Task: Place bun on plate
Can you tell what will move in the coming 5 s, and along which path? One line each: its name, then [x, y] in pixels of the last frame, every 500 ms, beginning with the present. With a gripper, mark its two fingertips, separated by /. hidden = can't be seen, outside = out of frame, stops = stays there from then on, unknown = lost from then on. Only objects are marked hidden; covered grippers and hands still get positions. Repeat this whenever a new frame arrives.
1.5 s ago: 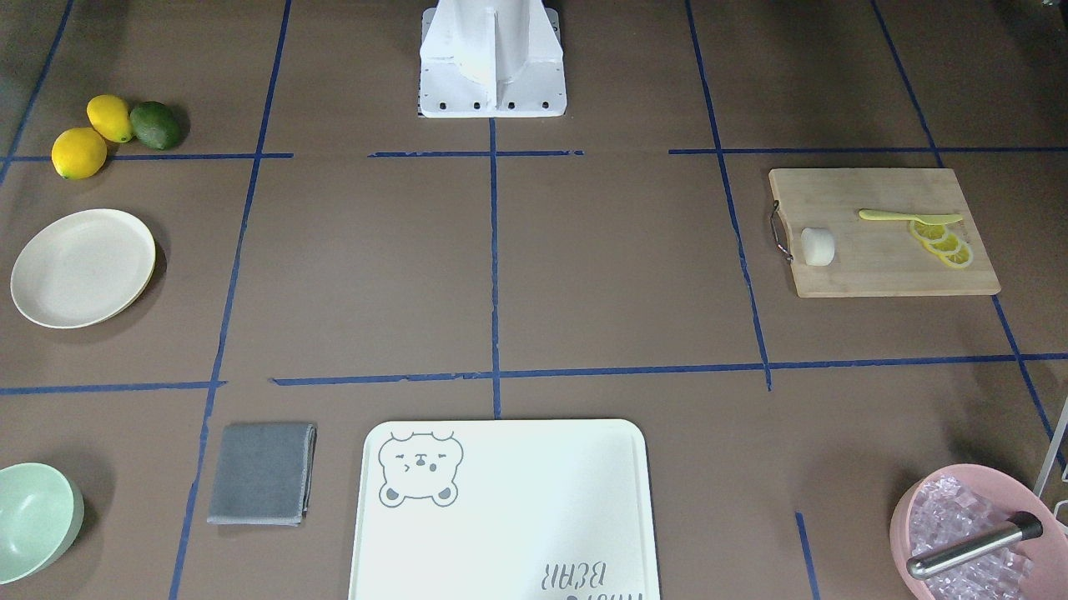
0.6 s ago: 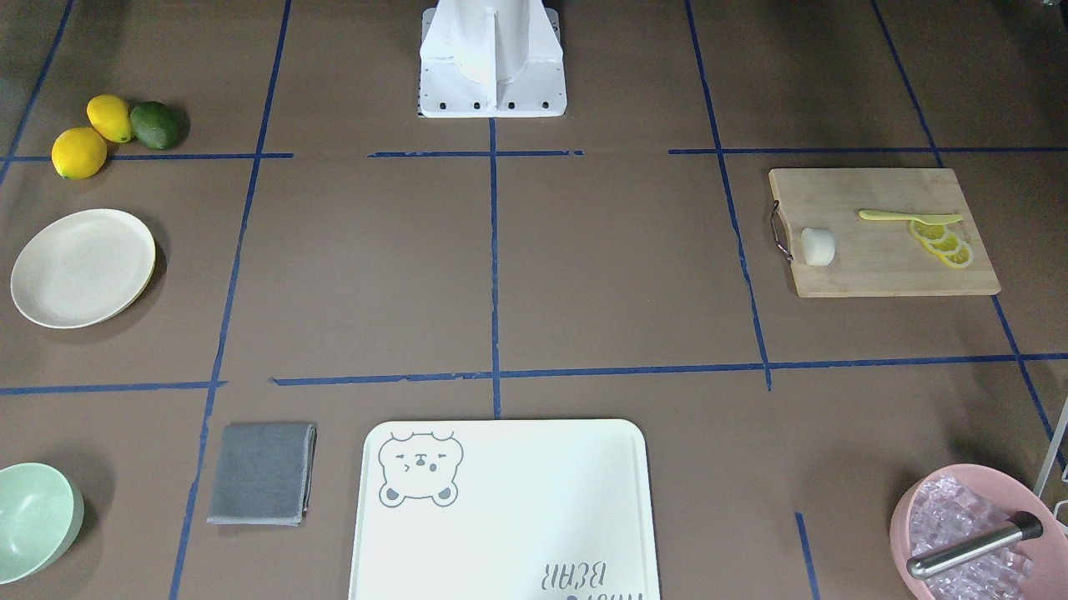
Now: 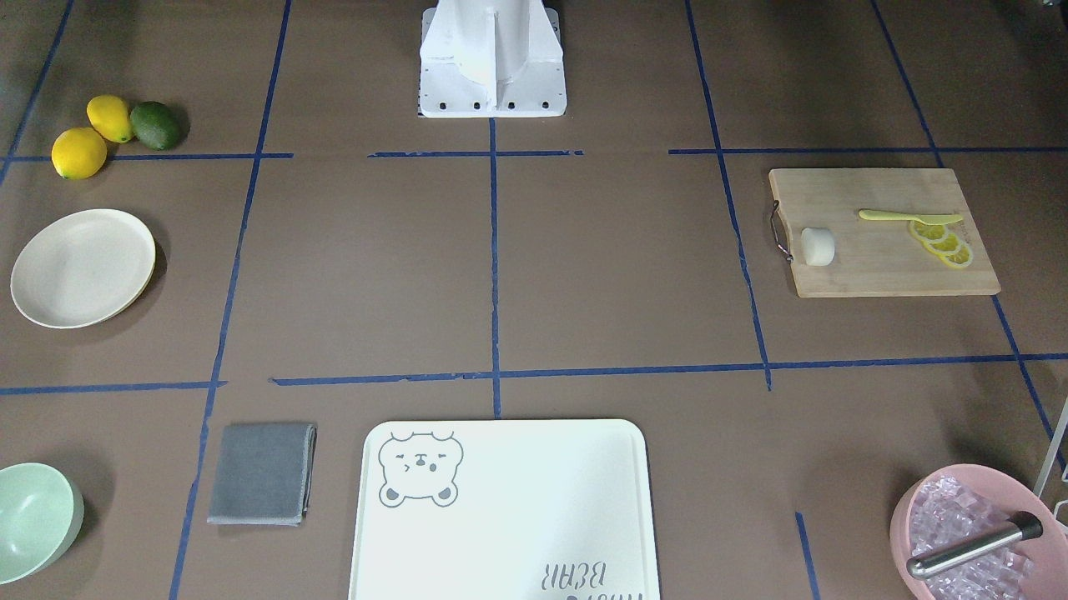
round cream plate: [83, 267] [83, 267] [83, 267] [83, 267] [83, 267] [83, 267] [88, 270] [127, 273] [251, 279] [376, 285] [476, 289]
robot's right gripper: outside outside [6, 265]/outside [44, 280]/outside [44, 280]/outside [33, 281]/[13, 282] [27, 279]/[23, 279] [28, 273]/[25, 273] [110, 305]/[108, 306] [310, 309]/[308, 309] [426, 282]/[424, 282]

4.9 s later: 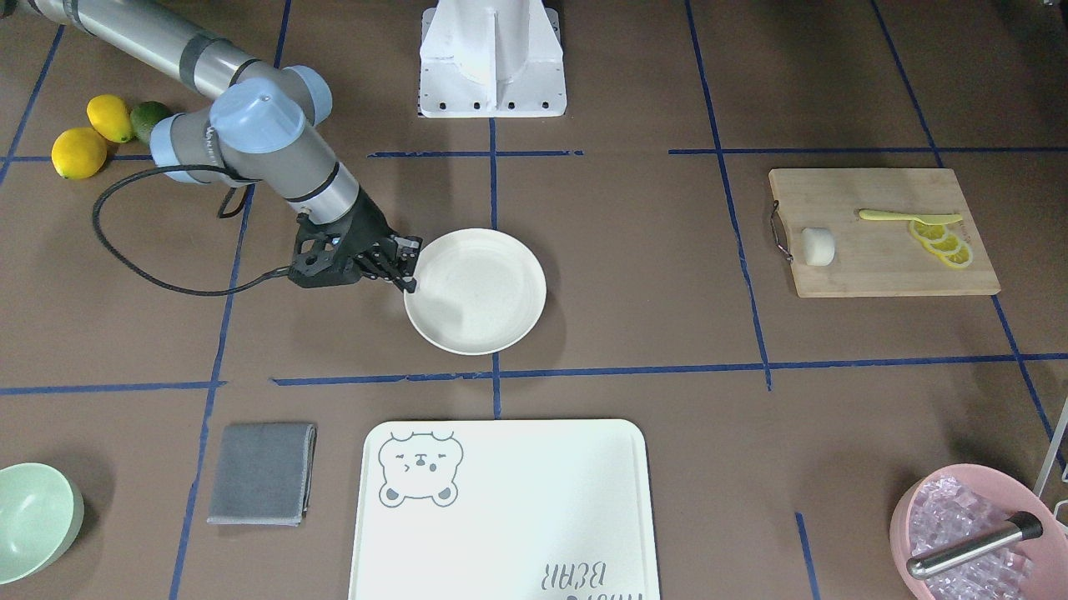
round cream plate: [474, 290] [482, 285] [490, 279] stops
robot's left gripper: outside outside outside outside outside/[1016, 208] [950, 214]/[889, 215] [873, 234]/[820, 236] [851, 240]/[799, 242] [845, 243]/[797, 246] [834, 246]/[800, 248] [827, 247]/[806, 248]
robot's right gripper: [412, 289]/[409, 289] [436, 270]/[434, 270] [433, 269]/[427, 269] [449, 260]/[412, 263] [405, 248]/[342, 253] [292, 255]/[220, 265] [127, 251]/[48, 268] [54, 243]/outside stops

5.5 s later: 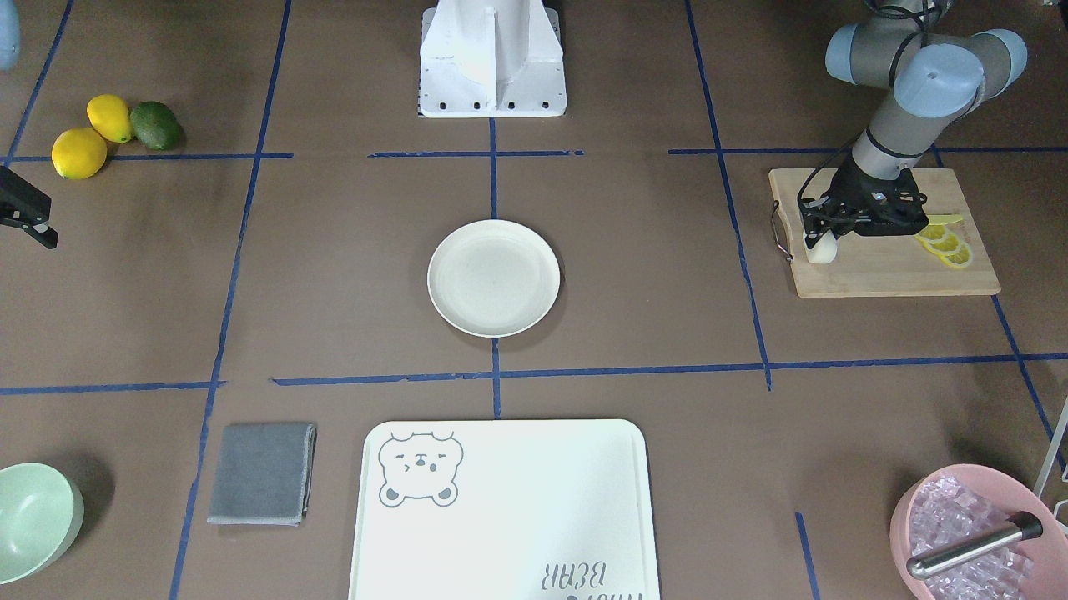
small white bun: [821, 245] [807, 245] [765, 245] [665, 247] [569, 249] [524, 257] [495, 265] [490, 274] stops
robot's left gripper: [824, 246]/[809, 246] [822, 241]/[808, 241] [784, 244]/[768, 245] [684, 237]/[668, 239] [570, 243]/[554, 246] [514, 249]/[499, 252] [502, 264]/[487, 267] [499, 272]/[478, 275] [511, 271]/[468, 276] [535, 272]/[476, 278] [687, 270]/[622, 270]
robot's right gripper: [51, 242]/outside [49, 242]/outside [42, 241]/outside [24, 238]/outside outside outside outside outside outside outside outside

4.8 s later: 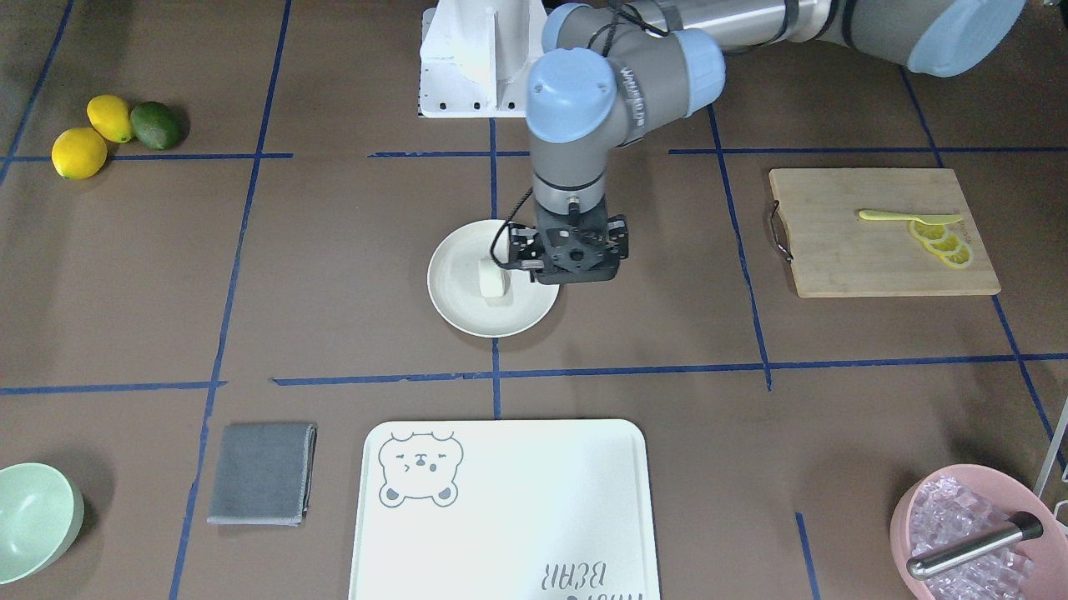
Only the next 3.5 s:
robot's left gripper: [595, 273]/[532, 277] [802, 274]/[732, 268] [1059, 276]/[982, 264] outside outside outside stops

